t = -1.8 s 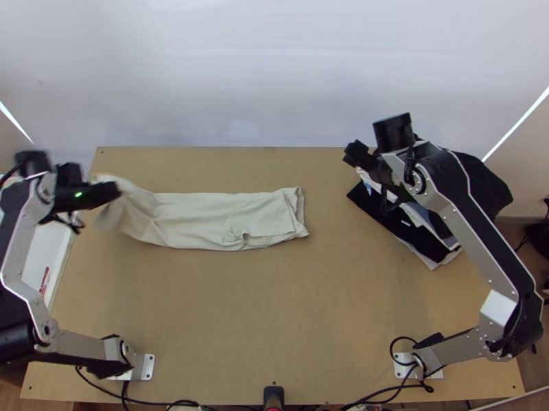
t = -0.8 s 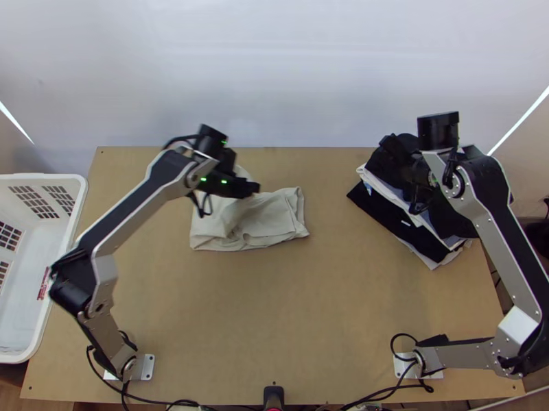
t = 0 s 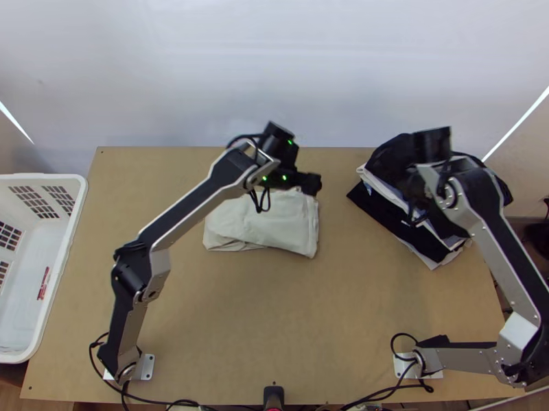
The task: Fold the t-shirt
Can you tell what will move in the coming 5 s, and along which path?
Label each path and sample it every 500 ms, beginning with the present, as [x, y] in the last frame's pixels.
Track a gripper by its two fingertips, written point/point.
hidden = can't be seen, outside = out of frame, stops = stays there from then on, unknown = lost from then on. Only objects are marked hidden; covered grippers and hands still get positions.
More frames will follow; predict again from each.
cream t-shirt: [262, 221] [262, 221] [262, 221] [262, 221] [261, 220] [259, 212] [296, 186] [354, 137] [405, 113] [423, 127] [433, 149]
robot's left gripper: [298, 183]/[324, 190] [244, 143]/[271, 142] [202, 123]/[230, 120] [185, 120]/[214, 117] [174, 116]/[204, 113] [149, 111]/[180, 107] [135, 113]/[167, 108] [134, 118]/[165, 113] stops
robot's right gripper: [377, 166]/[402, 189] [317, 197]/[337, 217] [307, 227]/[326, 240] [306, 227]/[326, 234] [283, 224]/[303, 228] [273, 213]/[279, 214] [294, 173]/[296, 174] [353, 116]/[354, 118] [410, 85]/[412, 87] [436, 100]/[437, 101] [451, 142]/[452, 143]

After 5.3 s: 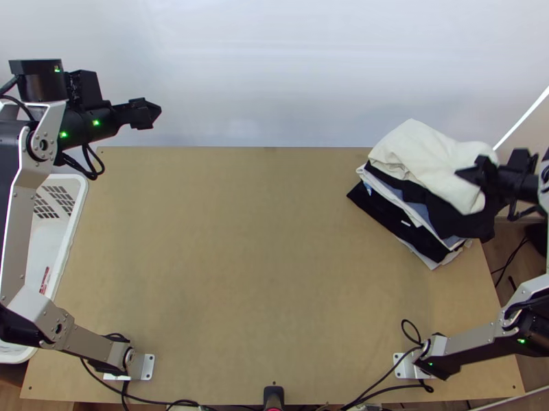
robot's left gripper: [135, 115]/[167, 111] [131, 111]/[163, 107] [127, 108]/[158, 104] [119, 103]/[151, 98] [113, 102]/[145, 96] [110, 101]/[142, 94] [106, 101]/[138, 94] [102, 102]/[135, 95] [92, 102]/[125, 94] [83, 102]/[116, 94] outside/[38, 46]
robot's right gripper: [453, 173]/[454, 175] [460, 181]/[475, 200] [510, 145]/[545, 161] [435, 141]/[472, 145] [427, 172]/[461, 178] [452, 155]/[489, 164] [454, 156]/[487, 166] [462, 152]/[496, 163] [438, 115]/[473, 124] [415, 134]/[448, 141] [471, 79]/[524, 90]

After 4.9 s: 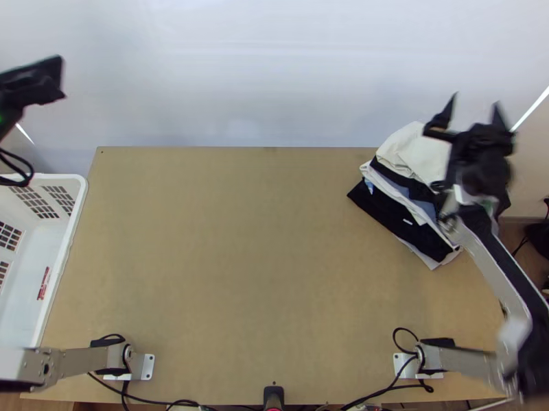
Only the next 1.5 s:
robot's left gripper: [23, 65]/[64, 54] outside [14, 205]/[61, 193] [84, 238]/[122, 234]
robot's right gripper: [454, 88]/[500, 97] outside [453, 220]/[510, 218] [395, 241]/[435, 233]

